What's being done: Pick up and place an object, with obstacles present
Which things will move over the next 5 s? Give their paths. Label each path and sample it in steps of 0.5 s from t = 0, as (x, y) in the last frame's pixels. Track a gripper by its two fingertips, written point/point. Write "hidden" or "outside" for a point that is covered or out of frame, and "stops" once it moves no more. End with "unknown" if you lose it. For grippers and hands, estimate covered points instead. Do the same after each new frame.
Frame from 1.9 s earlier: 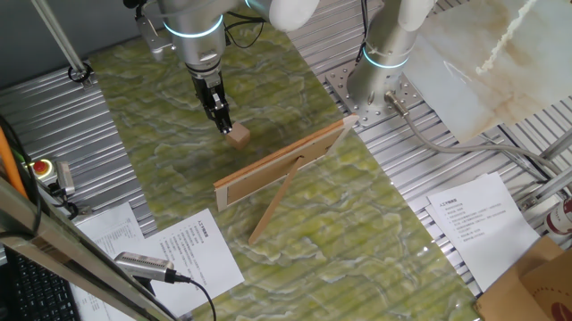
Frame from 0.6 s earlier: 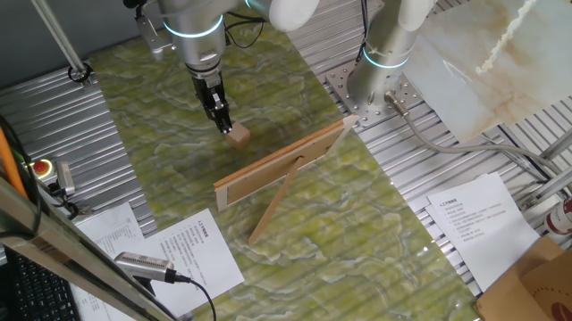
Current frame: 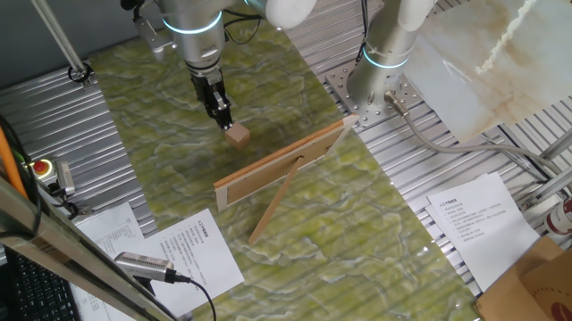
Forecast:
gripper: (225, 129)/(209, 108) (229, 125)/(221, 117) (235, 127)/(230, 123) (234, 132)/(225, 123) (236, 135)/(221, 123) (239, 137)/(219, 121) (239, 138)/(219, 121) (242, 143)/(223, 127) (245, 145)/(227, 129) stops

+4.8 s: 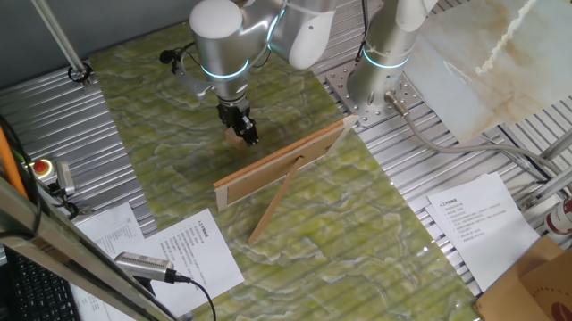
wooden block: (238, 136) (238, 136) (238, 136) (237, 134) (236, 131) (235, 125) (235, 119) stops
gripper: (249, 145)/(230, 129) (247, 145)/(232, 131) (246, 144)/(233, 132) (244, 141)/(234, 132) (243, 137)/(232, 127) (241, 129)/(230, 119) (243, 124)/(231, 114) stops

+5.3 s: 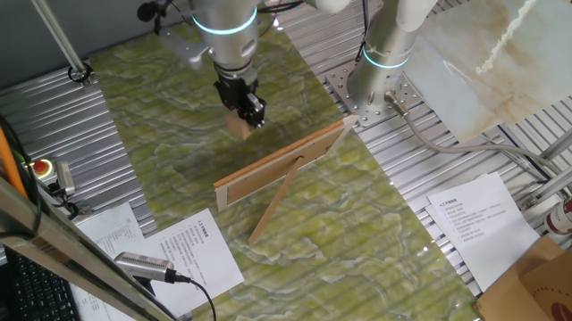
wooden block: (240, 124) (246, 136) (246, 135) (250, 120) (261, 127) (272, 147) (277, 161) (280, 172) (283, 182) (284, 185) (308, 209)
gripper: (253, 128)/(239, 117) (256, 139)/(242, 126) (257, 138)/(241, 126) (262, 116)/(245, 105) (275, 131)/(258, 119) (287, 153)/(270, 139) (295, 173)/(280, 157) (295, 186)/(282, 171) (294, 189)/(282, 173) (297, 190)/(283, 174) (319, 215)/(305, 198)

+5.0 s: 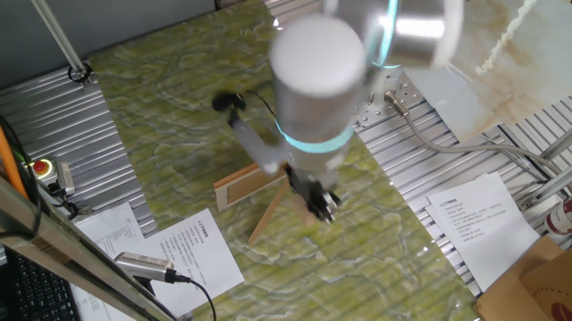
wooden block: (308, 209) (313, 214) (314, 214) (315, 214) (316, 215) (316, 214) (316, 216) (314, 223) (308, 232) (307, 240) (307, 246)
gripper: (319, 215)/(305, 198) (323, 220)/(310, 203) (325, 221)/(312, 204) (325, 220)/(312, 204) (325, 222)/(311, 206) (325, 220)/(311, 205) (326, 218)/(312, 203) (323, 226)/(309, 211) (317, 235)/(304, 221) (317, 248)/(304, 234) (315, 252)/(303, 238)

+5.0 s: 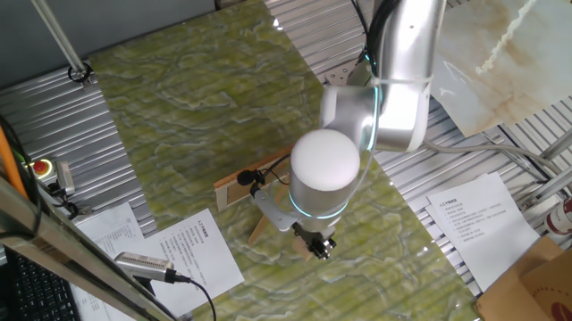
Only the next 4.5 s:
gripper: (316, 250)/(304, 235) (316, 252)/(303, 237) (316, 252)/(303, 238) (317, 254)/(301, 236) (326, 252)/(297, 221) (325, 243)/(301, 217) (322, 234)/(310, 220) (316, 228)/(315, 227) (316, 228)/(316, 228) (317, 222)/(317, 222)

